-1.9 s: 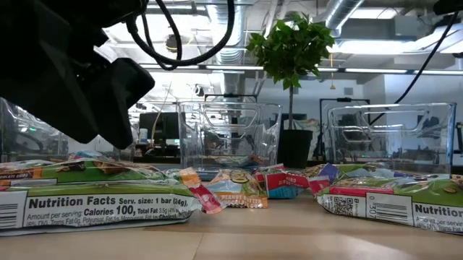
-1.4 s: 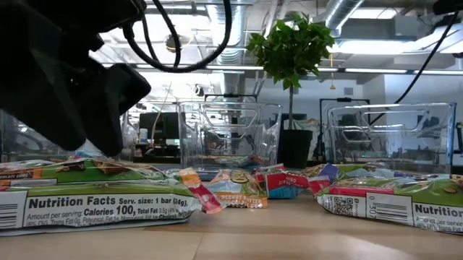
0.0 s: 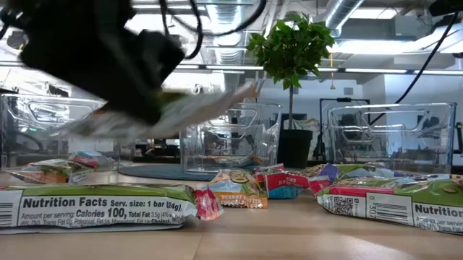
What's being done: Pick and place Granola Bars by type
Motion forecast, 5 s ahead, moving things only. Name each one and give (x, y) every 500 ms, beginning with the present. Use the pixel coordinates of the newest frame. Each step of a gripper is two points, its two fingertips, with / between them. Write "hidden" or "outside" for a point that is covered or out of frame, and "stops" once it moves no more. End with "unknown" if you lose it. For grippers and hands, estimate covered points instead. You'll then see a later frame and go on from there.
green and orange granola bar: (156, 116) (232, 62) (242, 80) (236, 104) (230, 137) (235, 159) stops
robot's left gripper: (173, 119)/(163, 119) (250, 65)/(251, 68) (262, 73)/(264, 76) (232, 113)/(233, 115) (230, 115)/(232, 120) (228, 83)/(228, 87) (152, 73)/(138, 77) (114, 86)/(86, 87) (116, 91)/(84, 92) (120, 90)/(90, 91) (122, 89)/(93, 89)
robot's right gripper: (450, 2)/(434, 12) (450, 2)/(434, 12) (450, 3)/(434, 12) (451, 1)/(435, 11) (450, 2)/(435, 11) (429, 12)/(418, 20) (406, 42)/(399, 47) (384, 37)/(377, 42) (452, 93)/(435, 100) (451, 70)/(423, 83) (456, 148)/(427, 153)

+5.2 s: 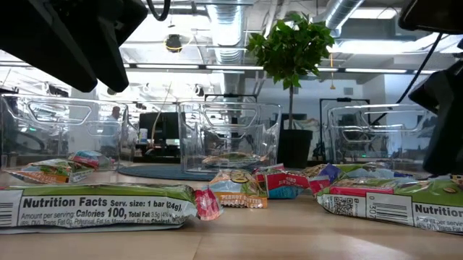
blue and purple granola bar: (402, 181) (405, 182) (421, 182) (421, 183) (421, 184) (421, 184) (422, 183) (424, 178) (426, 174) (414, 139) (402, 69)
blue and purple granola bar: (370, 176) (370, 176) (378, 176) stops
robot's right gripper: outside/(435, 171) outside/(442, 195) outside outside outside outside outside outside outside outside (430, 77)/(426, 71)

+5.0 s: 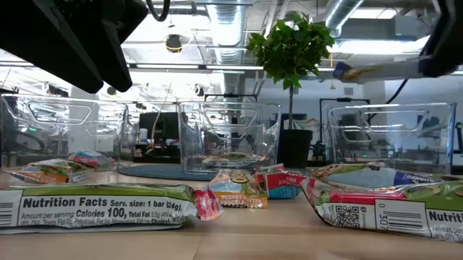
blue and purple granola bar: (402, 69) (363, 86) (375, 68) (385, 78) (393, 106) (391, 152) (391, 162) stops
robot's left gripper: (126, 88)/(99, 90) (129, 89)/(104, 91) (130, 89)/(104, 91) (136, 87)/(113, 90) (145, 89)/(125, 93) (145, 89)/(125, 93) (149, 85)/(128, 88) (113, 74)/(69, 63) (126, 82)/(62, 63) (112, 192)/(3, 206) (110, 218)/(28, 243)
robot's right gripper: (430, 77)/(426, 71) (382, 92)/(382, 85) (388, 75)/(388, 70) (404, 90)/(404, 84) (397, 108)/(399, 102) (395, 115)/(399, 103) (383, 68)/(383, 66) outside/(442, 30) outside/(451, 28) outside/(454, 2) outside/(454, 4)

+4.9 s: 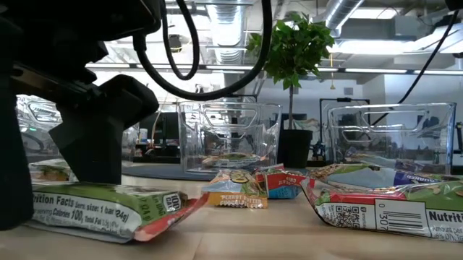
green and red granola bar: (85, 209) (85, 209) (91, 204) (107, 165) (125, 77) (114, 46) (102, 58) (93, 77) (84, 96) (84, 108) (88, 118)
robot's left gripper: (110, 219)/(28, 243) (109, 220)/(26, 248) (96, 224)/(56, 239) (114, 177)/(80, 186) (147, 77)/(133, 84) (123, 36)/(116, 45) (98, 72)/(94, 81) (76, 84)/(77, 90) (79, 99)/(83, 103) (87, 105)/(93, 109) (93, 120)/(98, 124)
robot's right gripper: outside/(455, 3) outside/(454, 5) outside/(454, 5) outside/(454, 5) outside/(454, 6) outside/(450, 8) outside/(449, 10) outside/(432, 17) (454, 8)/(420, 24) stops

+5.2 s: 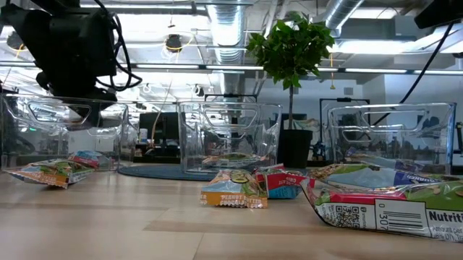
green and red granola bar: (89, 123) (91, 159) stops
robot's left gripper: (93, 120)/(99, 125) (91, 118)/(101, 128) (117, 109)/(121, 114) (143, 69)/(134, 65) (119, 25)/(91, 5) (135, 61)/(111, 62) (137, 67)/(112, 72) (143, 69)/(121, 75) (148, 73)/(129, 79) stops
robot's right gripper: (455, 8)/(421, 24) (454, 8)/(420, 24) (442, 14)/(412, 27) (407, 48)/(388, 55) (381, 74)/(366, 80) (363, 65)/(350, 75) (371, 84)/(359, 97) (364, 149)/(354, 149) (357, 155)/(352, 155) (361, 180)/(356, 176) (372, 193)/(361, 186)

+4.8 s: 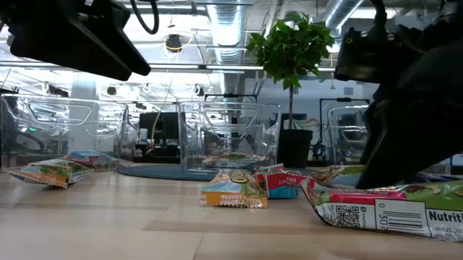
blue and purple granola bar: (379, 178) (385, 178) (385, 171) (381, 85) (394, 30) (391, 62) (391, 81) (389, 95) (386, 116) (383, 156) (383, 156)
robot's left gripper: (149, 72)/(130, 77) (149, 72)/(130, 78) (150, 72)/(131, 78) (150, 73)/(131, 79) (149, 74)/(130, 81) (149, 74)/(130, 81) (149, 74)/(130, 81) (153, 77)/(137, 84) (157, 80)/(143, 87) stops
robot's right gripper: (362, 198)/(357, 192) (389, 187)/(376, 182) (384, 184)/(376, 181) (366, 93)/(357, 93) (386, 32)/(383, 31) (374, 64)/(372, 61) (370, 76)/(370, 73) (374, 96)/(376, 95) (371, 116)/(374, 114) (366, 116)/(374, 111) (359, 98)/(368, 94)

